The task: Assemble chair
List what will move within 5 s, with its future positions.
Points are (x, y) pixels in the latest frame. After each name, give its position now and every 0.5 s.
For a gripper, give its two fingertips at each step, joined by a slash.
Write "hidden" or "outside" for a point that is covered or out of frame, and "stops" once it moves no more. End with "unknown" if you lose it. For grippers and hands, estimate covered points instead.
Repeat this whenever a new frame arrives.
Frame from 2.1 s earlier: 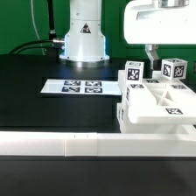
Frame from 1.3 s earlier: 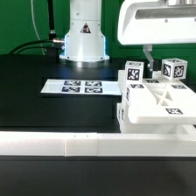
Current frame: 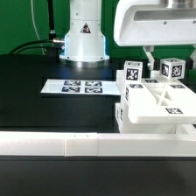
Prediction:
gripper: (154, 69)/(190, 68) (164, 70)/(180, 69) (167, 69)/(183, 71) (168, 68)/(182, 72) (171, 68)/(179, 72) (175, 68)/(178, 73) (169, 65)/(184, 74) (161, 66)/(191, 73) (157, 68)/(194, 71) (160, 70)/outside (159, 71)/(191, 68)

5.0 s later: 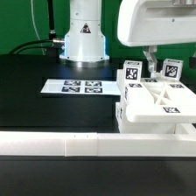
gripper: (159, 71)/(191, 68) (165, 70)/(188, 66) (168, 72)/(180, 67) (169, 72)/(174, 69) (167, 71)/(175, 70) (167, 71)/(182, 72) (167, 71)/(183, 72) (168, 71)/(183, 73) (170, 70)/(182, 73) (176, 70)/(181, 74) (172, 67)/(193, 74)

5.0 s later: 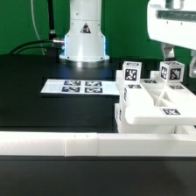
gripper: (172, 67)/(193, 74) (166, 69)/outside (157, 70)/outside (156, 72)/(194, 71) (155, 73)/(187, 70) (164, 72)/(191, 68) (169, 71)/(187, 67) (172, 71)/(181, 67) (174, 73)/(172, 67) (177, 74)/(161, 67) (175, 75)/(160, 70)

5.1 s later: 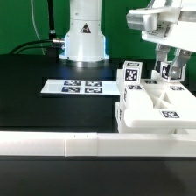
white cube-shaped chair nut: (173, 72) (170, 72) (170, 72) (169, 73) (166, 73) stops
white chair assembly: (157, 102) (154, 102) (151, 102) (147, 101) (141, 101) (140, 100) stops
gripper: (171, 75)/(162, 71) (166, 75)/(159, 72) (163, 74)/(165, 73) (159, 73)/(168, 73) (154, 72)/(168, 73) (155, 72)/(171, 74) (158, 73)/(174, 75) (162, 73)/(175, 76) (166, 74)/(175, 77) (158, 72)/(185, 79) (152, 73)/(189, 76)

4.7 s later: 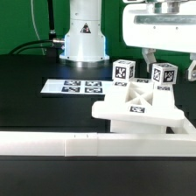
white cube-shaped chair nut: (165, 74) (165, 74) (165, 74) (165, 74) (167, 73) (167, 73) (167, 73) (167, 74) (169, 74) stops
white chair assembly: (140, 100) (140, 100) (140, 100) (140, 100) (141, 100) (142, 100) (145, 100) (147, 101) (150, 101) stops
gripper: (156, 73)/(187, 78) (152, 73)/(191, 75) (151, 74)/(189, 74) (150, 75)/(184, 73) (158, 75)/(174, 74) (158, 74)/(175, 75) (159, 74)/(176, 75) (162, 74)/(175, 76) (165, 74)/(175, 77) (156, 74)/(189, 77) (155, 74)/(193, 75)

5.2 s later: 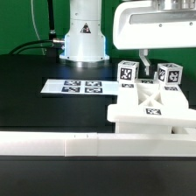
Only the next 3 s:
white cube-shaped chair nut: (170, 74) (170, 74) (174, 74) (171, 74) (164, 74) (156, 74) (156, 74)
white chair assembly: (150, 101) (150, 101) (157, 102) (153, 101) (139, 100) (127, 99) (126, 99)
gripper: (155, 75)/(194, 74) (157, 79)/(194, 77) (162, 80)/(183, 78) (163, 79)/(179, 79) (156, 79)/(172, 80) (148, 79)/(162, 81) (142, 55)/(178, 56)

